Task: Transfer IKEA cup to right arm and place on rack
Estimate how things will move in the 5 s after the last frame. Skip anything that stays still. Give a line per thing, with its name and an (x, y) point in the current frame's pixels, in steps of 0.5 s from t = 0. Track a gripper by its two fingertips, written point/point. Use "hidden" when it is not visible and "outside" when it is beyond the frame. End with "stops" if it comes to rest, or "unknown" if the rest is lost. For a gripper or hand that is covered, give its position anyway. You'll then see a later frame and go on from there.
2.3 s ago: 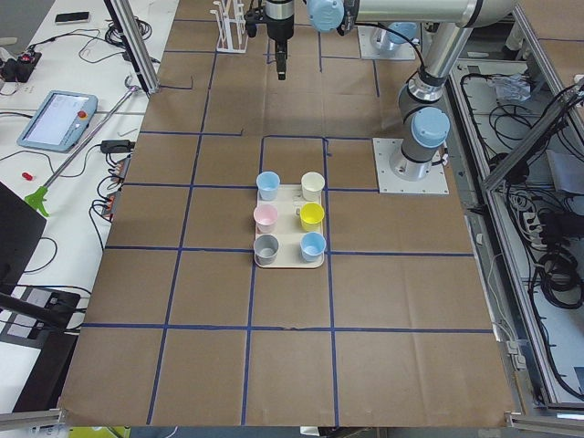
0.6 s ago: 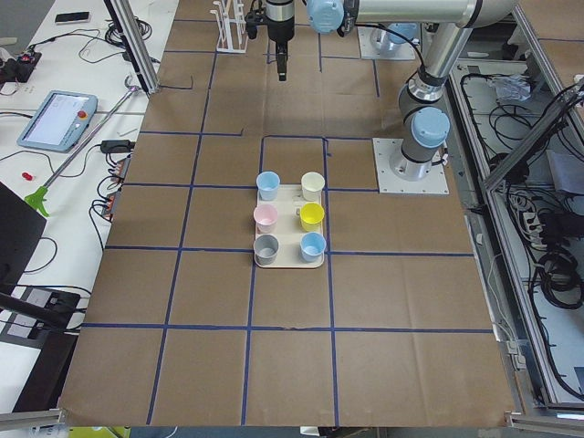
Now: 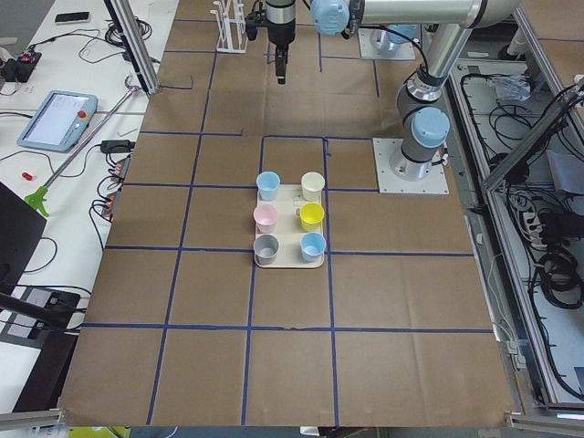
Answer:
light blue cup: (268, 185) (268, 185) (268, 185) (268, 185) (268, 185) (268, 185) (268, 185) (268, 185) (270, 183) (273, 180) (265, 158)
robot's left gripper: (282, 84)/(284, 66) (281, 108)/(284, 87) (282, 136)/(285, 114) (282, 150)/(285, 129) (282, 165)/(285, 145) (276, 176)/(278, 156) (269, 184)/(271, 164) (269, 183)/(270, 168) (271, 178)/(271, 177) (276, 176)/(276, 176) (267, 151)/(267, 150)
robot's right gripper: outside outside outside outside outside outside outside outside/(257, 1) outside outside/(259, 8) outside/(266, 5)

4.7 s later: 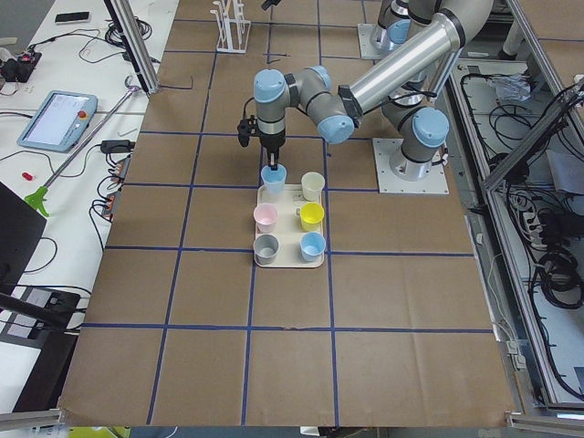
light blue cup: (274, 179) (260, 144) (245, 102) (230, 60) (236, 46) (245, 37) (253, 35) stops
robot's left gripper: (275, 170)/(275, 169) (262, 135)/(262, 134) (251, 87)/(252, 87) (235, 50)/(235, 49) (242, 42)/(242, 42) (257, 33)/(257, 33) (268, 30)/(268, 29) stops
robot's right gripper: outside/(263, 10) outside/(268, 5) outside/(271, 5) outside/(271, 4) outside/(272, 6) outside/(272, 9) outside/(271, 9) outside/(273, 18) (261, 6)/(274, 25) (254, 12)/(268, 31) (246, 18)/(260, 36)

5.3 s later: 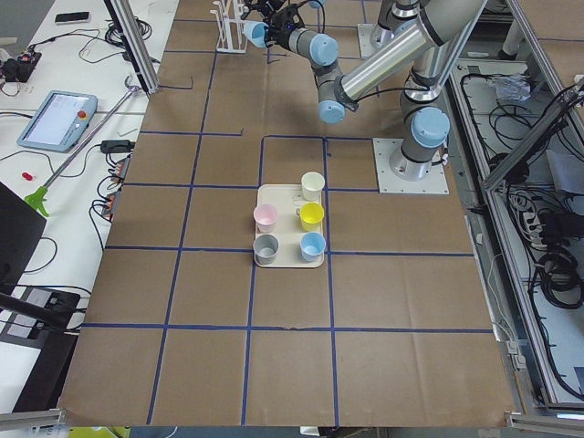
robot's left gripper: (266, 29)/(266, 29) (266, 29)/(266, 29) (266, 29)/(266, 28) (266, 29)/(266, 28) (259, 34)/(273, 22) (253, 41)/(270, 24) (243, 68)/(255, 46) (236, 94)/(239, 72) (262, 84)/(263, 65) (290, 77)/(289, 58) (313, 101)/(312, 83)
robot's right gripper: (243, 22)/(258, 39) (242, 26)/(256, 42) (243, 29)/(255, 43) (244, 30)/(255, 42) (244, 30)/(255, 42) (243, 28)/(253, 41) (234, 16)/(244, 29) outside/(228, 4) outside outside outside

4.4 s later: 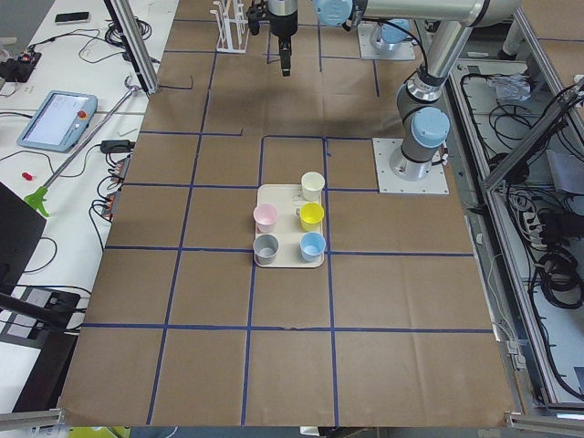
light blue cup: hidden hidden hidden (212, 8) (213, 12) (214, 17) stops
cream cup: (312, 186) (312, 186) (312, 186) (312, 186) (312, 186) (312, 186) (312, 186) (312, 185) (311, 184) (299, 164) (273, 123)
robot's left gripper: (287, 76)/(286, 57) (309, 95)/(307, 77) (336, 131)/(333, 110) (333, 156)/(330, 134) (322, 177)/(319, 156) (317, 185)/(315, 165) (316, 189)/(314, 168) (316, 184)/(315, 176) (313, 180)/(313, 180) (304, 164)/(304, 164) (269, 126)/(269, 126)
robot's right gripper: outside outside outside (201, 4)/outside (202, 3)/outside outside outside outside outside stops

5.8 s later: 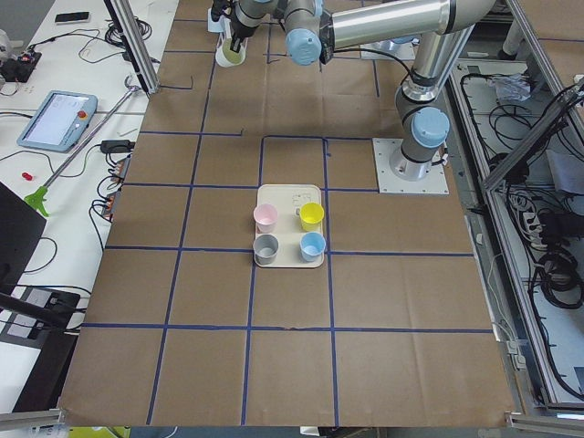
cream cup: (230, 53) (234, 45) (238, 38) (242, 30) (245, 29) stops
robot's left gripper: (234, 49)/(235, 48) (236, 35)/(236, 34) (244, 35)/(244, 35) (252, 26)/(252, 26) (254, 26)/(254, 25) (256, 27)/(257, 26) (256, 27)/(257, 26) (256, 26)/(257, 26) (256, 26)/(257, 26) (256, 25)/(257, 25) (250, 28)/(260, 19)
robot's right gripper: outside outside outside/(260, 5) outside/(265, 15) outside/(265, 21) (247, 5)/(258, 25) (238, 12)/(251, 32) (236, 18)/(248, 37) stops

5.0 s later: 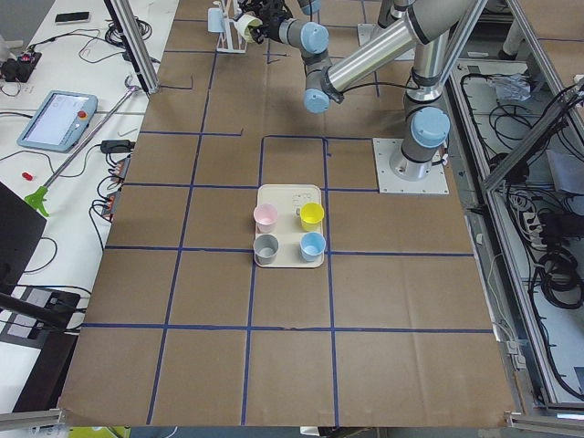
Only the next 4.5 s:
cream cup: (247, 27) (242, 20) (235, 12) (224, 1) hidden hidden hidden hidden hidden (220, 3)
robot's left gripper: (251, 28)/(260, 19) (248, 35)/(264, 16) (249, 56)/(258, 33) (256, 90)/(256, 67) (285, 94)/(282, 74) (297, 85)/(295, 66) (293, 82)/(291, 64) (286, 81)/(284, 62) (280, 82)/(278, 63) (276, 83)/(274, 64)
robot's right gripper: (235, 23)/(244, 36) (234, 21)/(243, 35) (221, 2)/(229, 17) outside outside outside outside outside outside outside

